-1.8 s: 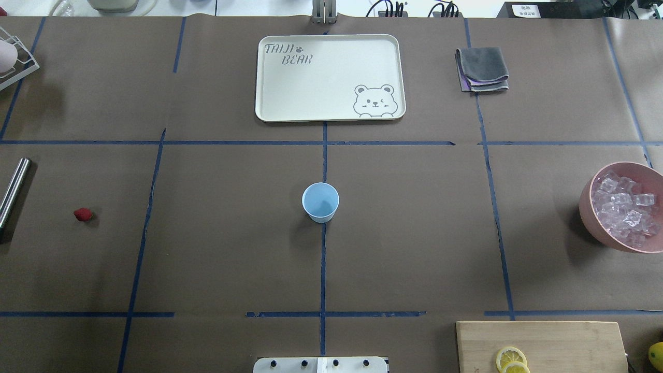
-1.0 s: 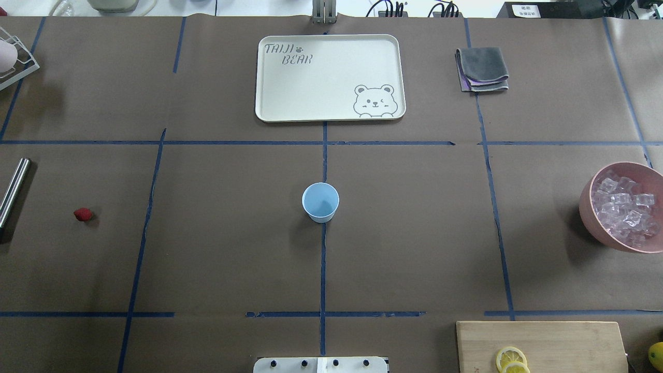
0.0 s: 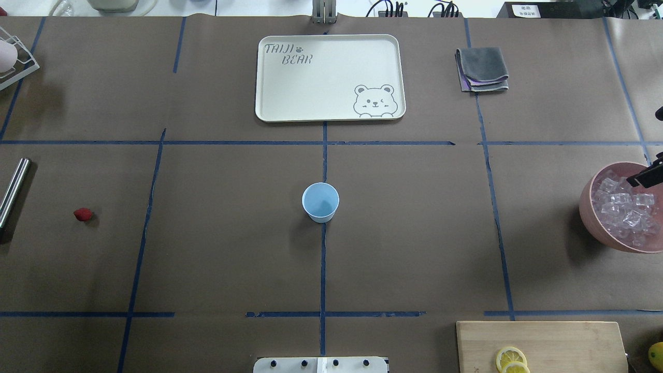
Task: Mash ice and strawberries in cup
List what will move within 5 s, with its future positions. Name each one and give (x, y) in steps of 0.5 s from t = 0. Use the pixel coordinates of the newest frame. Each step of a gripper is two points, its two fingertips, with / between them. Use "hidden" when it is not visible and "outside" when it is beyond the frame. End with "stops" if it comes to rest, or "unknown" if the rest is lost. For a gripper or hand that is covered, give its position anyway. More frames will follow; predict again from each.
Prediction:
clear ice cube: (615, 205) (615, 205) (615, 205) (615, 205) (615, 203) (617, 184) (599, 156) (525, 143) (409, 160) (323, 191) (317, 201)
robot's right gripper: (631, 183)/(658, 161) (610, 195)/(636, 174) (613, 207)/(639, 187) (613, 210)/(636, 192) (617, 205)/(626, 198) (619, 192)/(628, 185) (580, 147)/(591, 141) (484, 140)/(497, 135) (372, 172)/(386, 170) (314, 195)/(328, 193) (312, 201)/(328, 199)

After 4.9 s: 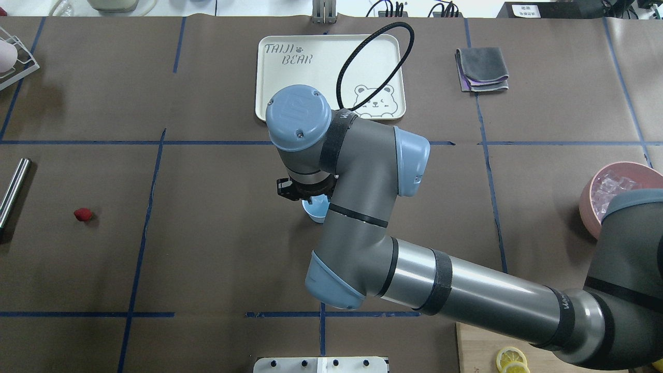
robot's right gripper: (313, 200)/(327, 198) (301, 198)/(343, 192) (360, 176)/(401, 166) (463, 181)/(501, 163) (552, 184)/(583, 158) (600, 210)/(625, 182) (620, 230)/(641, 202) (624, 233)/(643, 207) (624, 232)/(641, 210) (625, 231)/(639, 212) (627, 230)/(639, 215)

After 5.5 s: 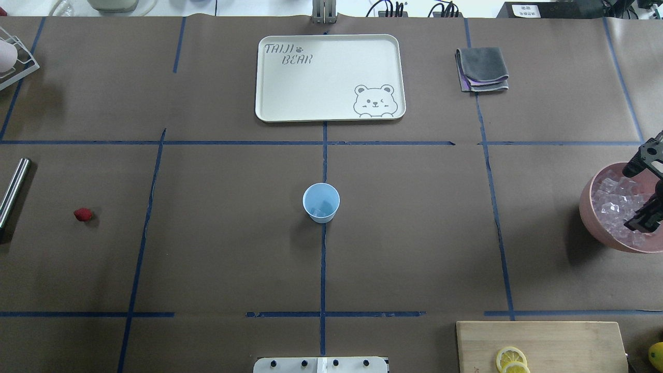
clear ice cube: (627, 227) (627, 219) (617, 194) (597, 166) (566, 150) (523, 143) (473, 145) (421, 157) (371, 175) (322, 194) hidden
robot's right gripper: (628, 229)/(637, 218) (630, 223)/(637, 215) (620, 198)/(627, 191) (602, 171)/(610, 164) (576, 153)/(585, 147) (521, 149)/(531, 144) (463, 149)/(474, 146) (412, 161)/(424, 158) (356, 181)/(368, 179) (321, 193)/(334, 192) (317, 204)/(329, 203)

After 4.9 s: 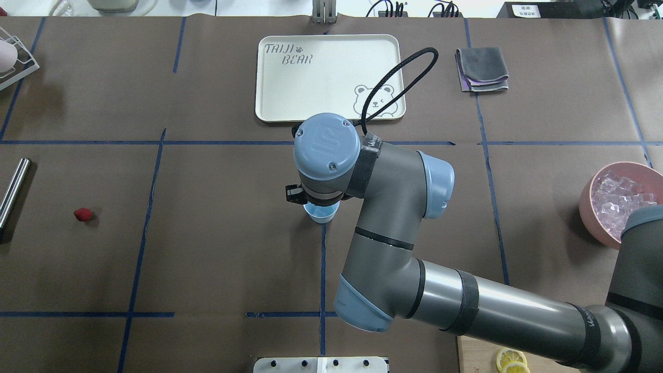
robot's right gripper: (317, 201)/(329, 200) (306, 207)/(339, 203) (324, 180)/(366, 175) (406, 158)/(446, 147) (507, 150)/(543, 132) (599, 173)/(630, 153) (634, 201)/outside (634, 208)/(662, 190) (635, 215)/(659, 199) (642, 219)/(660, 207) (643, 212)/(652, 207)

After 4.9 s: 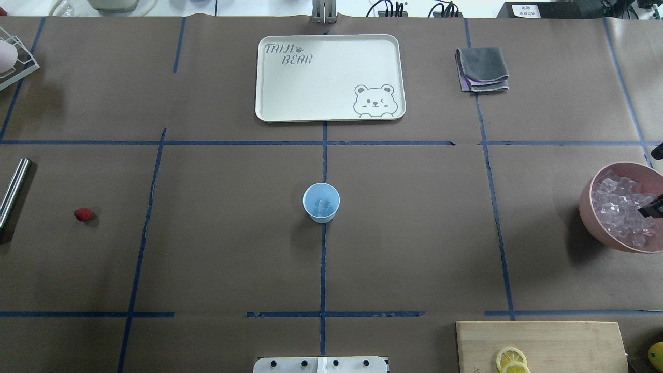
clear ice cube: (641, 212) (641, 193) (591, 155) (489, 150) (390, 166) (326, 198) (322, 208) stops
robot's right gripper: (643, 214)/(652, 208) (645, 200)/(654, 194) (591, 161)/(601, 157) (478, 152)/(490, 149) (385, 166)/(398, 166) (319, 195)/(332, 195) (316, 208)/(328, 207) (305, 206)/(338, 205) (330, 158)/(374, 156) (459, 110)/(500, 100) (612, 111)/(649, 95)

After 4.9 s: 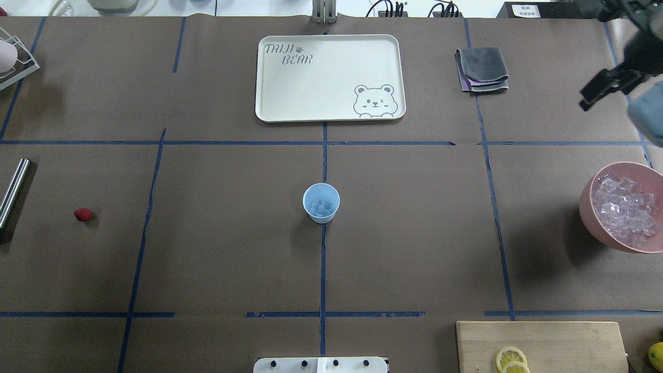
red strawberry: (84, 214) (84, 214) (84, 214) (84, 214) (84, 214) (84, 214) (84, 214) (84, 214) (85, 214) (104, 203) (184, 186)
robot's left gripper: outside outside outside outside/(17, 166) (27, 193)/(64, 199) (59, 211)/(95, 217) (65, 211)/(101, 217) (68, 211)/(102, 216) (83, 212)/(96, 214) (102, 200)/(115, 202) (170, 180)/(185, 180)
robot's right gripper: (579, 108)/(617, 93) outside outside outside stops

